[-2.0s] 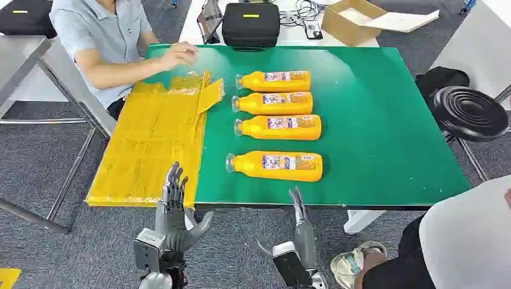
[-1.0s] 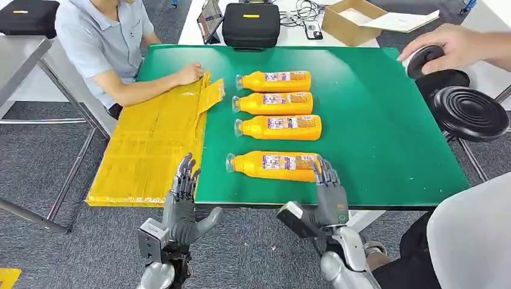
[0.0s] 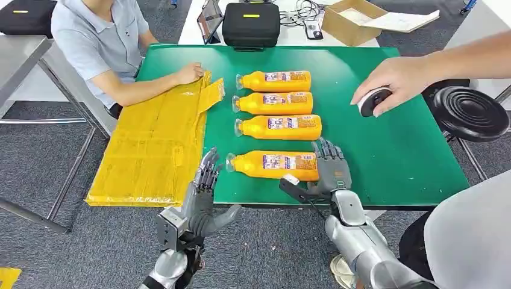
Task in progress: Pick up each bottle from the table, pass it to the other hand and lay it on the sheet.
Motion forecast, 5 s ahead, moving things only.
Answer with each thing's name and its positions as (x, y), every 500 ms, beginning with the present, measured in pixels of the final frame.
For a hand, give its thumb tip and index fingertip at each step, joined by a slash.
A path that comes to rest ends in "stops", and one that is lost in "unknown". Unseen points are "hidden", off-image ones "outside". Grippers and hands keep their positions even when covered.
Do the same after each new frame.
orange detergent bottle: (276, 165) (276, 165) (276, 165) (277, 165) (277, 164) (275, 161) (269, 156) (263, 151) (242, 159) (217, 169) (203, 171)
left robot hand: (239, 207)/(220, 164) (245, 207)/(230, 161) (250, 205)/(237, 159) (251, 202)/(238, 157) (248, 200)/(236, 154) (242, 198)/(231, 153) (229, 194)/(223, 156) (217, 191)/(215, 160) (217, 192)/(220, 157) (220, 193)/(229, 153) (214, 189)/(221, 154)
right robot hand: (296, 182)/(313, 143) (296, 180)/(313, 144) (294, 179)/(310, 145) (295, 181)/(308, 149) (298, 185)/(309, 154) (298, 187)/(308, 156) (293, 187)/(306, 153) (288, 187)/(303, 150) (270, 194)/(283, 156) (249, 204)/(258, 164) (237, 206)/(244, 166)
operator's right hand: (374, 114)/(351, 104) (366, 129)/(344, 124) (364, 141)/(343, 139) (383, 123)/(361, 122) (413, 86)/(389, 88) (443, 68)/(417, 74) (472, 78)/(447, 92) (500, 87)/(476, 111) (508, 105)/(488, 129) (510, 124)/(495, 148) (510, 131)/(500, 154)

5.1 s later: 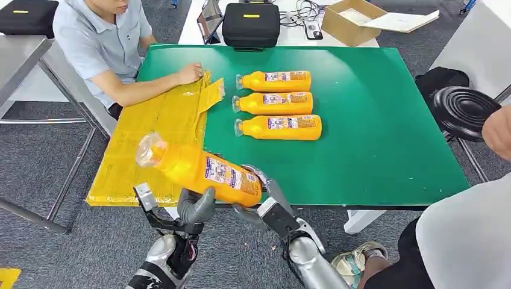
orange detergent bottle: (201, 171) (197, 175) (178, 165) (158, 156) (154, 149) (170, 151) (169, 154) (173, 156) stops
orange detergent bottle: (279, 128) (279, 128) (279, 128) (279, 128) (279, 128) (279, 128) (279, 128) (279, 128) (279, 128) (286, 154) (290, 173)
left robot hand: (212, 188)/(219, 155) (208, 191)/(212, 159) (192, 179)/(193, 152) (175, 167)/(174, 145) (173, 160)/(157, 132) (183, 164)/(173, 135) (180, 165)/(173, 137) (183, 167)/(176, 136) (190, 168)/(183, 137) (168, 143)/(150, 112) (165, 136)/(140, 101)
right robot hand: (235, 206)/(242, 166) (232, 212)/(237, 172) (256, 215)/(259, 173) (279, 217)/(281, 175) (296, 215)/(299, 173) (288, 214)/(287, 172) (280, 213)/(277, 171) (277, 212)/(275, 173) (278, 212)/(278, 175) (272, 215)/(285, 172) (279, 209)/(300, 164)
seated person's hand: (197, 65)/(203, 71) (197, 65)/(203, 71) (198, 65)/(203, 71) (198, 65)/(204, 71) (198, 65)/(204, 71) (198, 65)/(204, 71) (198, 65)/(204, 71) (195, 61)/(200, 67) (236, 103)/(240, 114) (251, 137)/(256, 150) (229, 150)/(234, 164)
operator's right hand: (510, 132)/(501, 154) outside outside outside outside outside outside (509, 78)/(503, 97) outside outside (444, 63)/(420, 51)
operator's left hand with red bracelet: outside outside outside (474, 109)/(425, 121) (402, 116)/(355, 115) (360, 118)/(324, 124) (361, 123)/(326, 127) (404, 105)/(358, 111) (489, 42)/(443, 65) outside outside

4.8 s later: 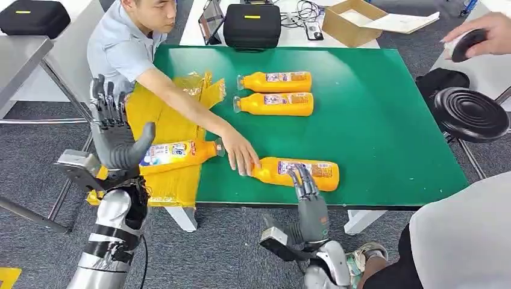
orange detergent bottle: (174, 156) (174, 156) (158, 93) (164, 85) (171, 78) (173, 74) stops
orange detergent bottle: (291, 173) (289, 173) (289, 173) (292, 167) (294, 161) (273, 161) (235, 167) (210, 171) (197, 173) (187, 164) (180, 149)
left robot hand: (151, 124)/(124, 93) (186, 155)/(164, 113) (201, 156)/(182, 113) (202, 150)/(183, 116) (203, 144)/(183, 119) (216, 160)/(198, 134) (238, 191)/(223, 157) (238, 195)/(232, 158) (223, 187)/(222, 157) (215, 176)/(208, 151) (209, 161)/(194, 138)
right robot hand: (267, 217)/(289, 170) (297, 197)/(315, 155) (304, 188)/(320, 152) (308, 190)/(323, 156) (311, 191)/(326, 160) (293, 195)/(306, 161) (261, 201)/(272, 161) (237, 206)/(247, 165) (223, 210)/(233, 169) (214, 220)/(226, 173) (214, 229)/(227, 177)
seated person's hand: (255, 154)/(260, 168) (190, 144)/(195, 158) (172, 82)/(169, 93) (177, 75)/(173, 86) (182, 68)/(177, 80) (188, 73)/(185, 83) (195, 86)/(197, 93) (197, 91)/(202, 97) stops
operator's right hand: (467, 54)/(442, 42) (410, 77)/(387, 66) (384, 100)/(370, 93) (417, 71)/(397, 68) (451, 42)/(424, 42) (477, 69)/(454, 81) (500, 134)/(486, 162) (510, 174)/(501, 204) (510, 184)/(505, 209) (508, 158)/(497, 180) (504, 126)/(483, 144)
operator's left hand with red bracelet: outside outside outside outside (509, 172)/(487, 158) outside outside outside outside outside (490, 174)/(455, 198)

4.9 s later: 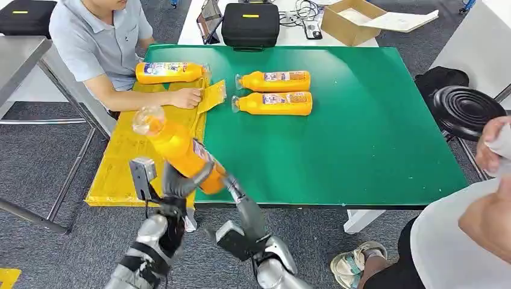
orange detergent bottle: (180, 151) (178, 139) (178, 134) (177, 151) (174, 157) (180, 158) (182, 159) (182, 159) (176, 156) (166, 128) (164, 89)
orange detergent bottle: (274, 104) (274, 104) (274, 104) (274, 104) (274, 104) (274, 104) (283, 123) (287, 151) (285, 161) stops
left robot hand: (212, 163)/(197, 141) (198, 154)/(183, 129) (188, 151)/(175, 121) (184, 163)/(175, 134) (185, 167)/(176, 136) (197, 168)/(189, 128) (184, 141)/(171, 114) (168, 135)/(149, 117) (176, 145)/(158, 125) (196, 145)/(179, 123) (210, 141)/(197, 118)
right robot hand: (209, 232)/(223, 177) (233, 217)/(244, 176) (247, 206)/(254, 176) (231, 212)/(234, 183) (225, 215)/(228, 187) (224, 216)/(226, 188) (224, 215)/(227, 186) (250, 208)/(263, 169) (281, 192)/(299, 150) (295, 180)/(312, 143) (298, 179)/(314, 146)
seated person's hand: (197, 91)/(201, 97) (198, 91)/(202, 97) (198, 91)/(203, 97) (198, 91)/(203, 97) (198, 91)/(203, 97) (218, 84)/(221, 92) (246, 106)/(249, 117) (253, 139)/(255, 152) (223, 146)/(226, 159) (193, 121)/(191, 132) (191, 85)/(183, 95)
operator's right hand: (505, 125)/(485, 142) (502, 131)/(478, 152) (499, 136)/(473, 159) (500, 137)/(473, 159) (502, 141)/(474, 164) outside (508, 104)/(473, 91) (469, 79)/(439, 66) (411, 80)/(387, 69) (366, 107)/(346, 98) (346, 124)/(330, 117)
operator's left hand with red bracelet: (508, 177)/(474, 203) (416, 162)/(380, 177) (339, 149)/(301, 156) (334, 148)/(297, 164) (357, 142)/(316, 160) (442, 99)/(383, 108) (501, 111)/(454, 120) (510, 164)/(486, 180) outside outside outside

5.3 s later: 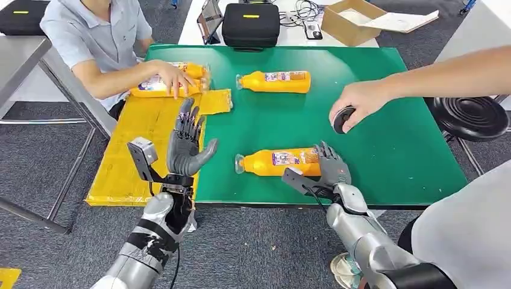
orange detergent bottle: (284, 162) (283, 163) (277, 156) (283, 142) (264, 142) (221, 172) (205, 169) (194, 170) (187, 160) (172, 133) (183, 139)
left robot hand: (216, 140)/(203, 117) (217, 139)/(204, 117) (207, 140)/(186, 121) (198, 142)/(180, 132) (236, 187)/(231, 160) (248, 189)/(232, 148) (231, 181)/(216, 145) (214, 178)/(205, 152) (210, 166)/(196, 144) (192, 144)/(172, 121) (188, 152)/(183, 121)
right robot hand: (299, 178)/(315, 145) (301, 180)/(315, 148) (295, 184)/(308, 152) (299, 176)/(315, 145) (283, 176)/(299, 141) (244, 201)/(259, 165) (231, 209)/(243, 171) (222, 220)/(237, 169) (220, 218)/(233, 173) (270, 193)/(289, 156) (272, 189)/(289, 155)
seated person's hand: (194, 83)/(188, 93) (184, 113)/(187, 122) (191, 107)/(193, 113) (193, 105)/(192, 113) (193, 105)/(192, 113) (195, 105)/(192, 113) (195, 105)/(192, 113) (195, 105)/(192, 113) (195, 105)/(192, 113) (190, 103)/(189, 111) (171, 96)/(173, 102)
operator's right hand: (345, 130)/(331, 124) (350, 129)/(336, 125) (387, 79)/(366, 82) (436, 57)/(406, 66) (503, 126)/(473, 144) (510, 164)/(500, 190) (510, 169)/(505, 195) (510, 160)/(503, 180) (509, 109)/(476, 128) (507, 108)/(469, 114) (508, 119)/(481, 129)
operator's left hand with red bracelet: outside outside (510, 257)/(495, 266) (510, 228)/(496, 239) (510, 182)/(497, 188) outside outside outside (510, 243)/(497, 255) (429, 148)/(398, 170) (355, 139)/(325, 154)

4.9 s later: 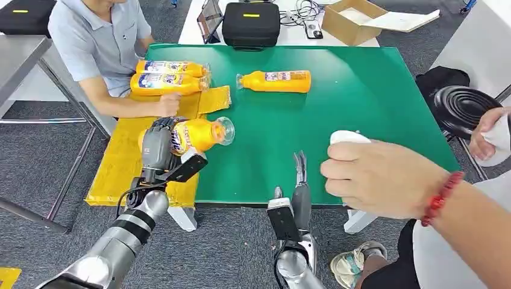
orange detergent bottle: (185, 137) (175, 147) (167, 157) (168, 159) (174, 161) stops
orange detergent bottle: (275, 81) (275, 81) (275, 81) (275, 81) (275, 81) (275, 81) (287, 113) (292, 153) (296, 156) (300, 158) (303, 159)
left robot hand: (188, 151)/(184, 119) (184, 159)/(179, 129) (178, 166)/(171, 139) (183, 167)/(176, 135) (205, 174)/(199, 136) (181, 153)/(177, 124) (181, 156)/(165, 128) (216, 170)/(185, 135) (243, 177)/(210, 136) (249, 174)/(218, 134) (250, 169)/(222, 132)
right robot hand: (278, 188)/(295, 154) (250, 196)/(261, 159) (235, 201)/(242, 166) (233, 203)/(239, 170) (233, 204)/(239, 169) (250, 199)/(278, 158) (295, 201)/(320, 157) (337, 189)/(359, 154) (338, 180)/(358, 151) (330, 175)/(349, 146) (326, 170)/(344, 142)
seated person's hand: (178, 95)/(180, 101) (145, 98)/(145, 107) (138, 99)/(141, 106) (140, 98)/(145, 105) (154, 69)/(159, 74) (230, 69)/(231, 78) (258, 104)/(257, 117) (259, 141)/(256, 154) (262, 144)/(258, 156) (267, 145)/(262, 157) (271, 147)/(266, 159)
operator's right hand: (509, 118)/(482, 128) (508, 123)/(477, 136) (507, 127)/(473, 142) (506, 127)/(472, 142) outside (493, 53)/(465, 39) (433, 67)/(410, 54) (391, 83)/(368, 73) (378, 85)/(352, 75) (382, 92)/(354, 80) (370, 118)/(343, 111)
operator's left hand with red bracelet: (360, 136)/(330, 149) (337, 153)/(307, 170) (345, 148)/(310, 171) (395, 123)/(346, 146) (487, 86)/(432, 106) outside outside outside outside outside outside

